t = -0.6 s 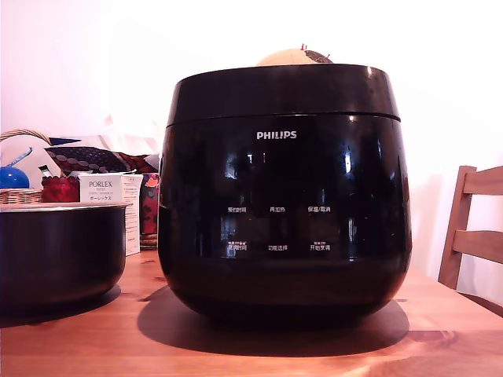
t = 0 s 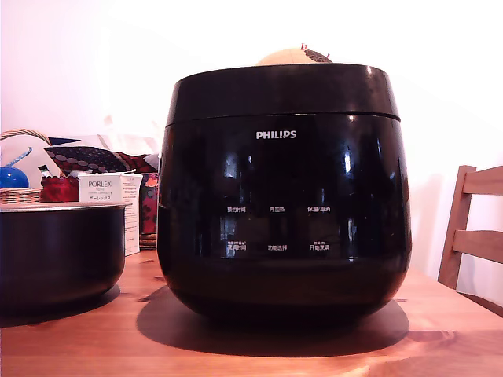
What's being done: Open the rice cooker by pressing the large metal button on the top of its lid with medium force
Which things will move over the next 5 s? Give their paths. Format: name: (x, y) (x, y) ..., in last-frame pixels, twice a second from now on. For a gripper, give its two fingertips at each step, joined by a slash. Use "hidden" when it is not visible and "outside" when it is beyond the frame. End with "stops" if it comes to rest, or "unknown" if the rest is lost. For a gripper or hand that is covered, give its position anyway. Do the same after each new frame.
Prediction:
black robot gripper: outside outside outside outside (273, 21)/(274, 16) (287, 60)/(288, 57) (294, 69)/(296, 66) (293, 70)/(294, 67) (292, 71)/(293, 68) (292, 72)/(293, 68) (285, 70)/(287, 66)

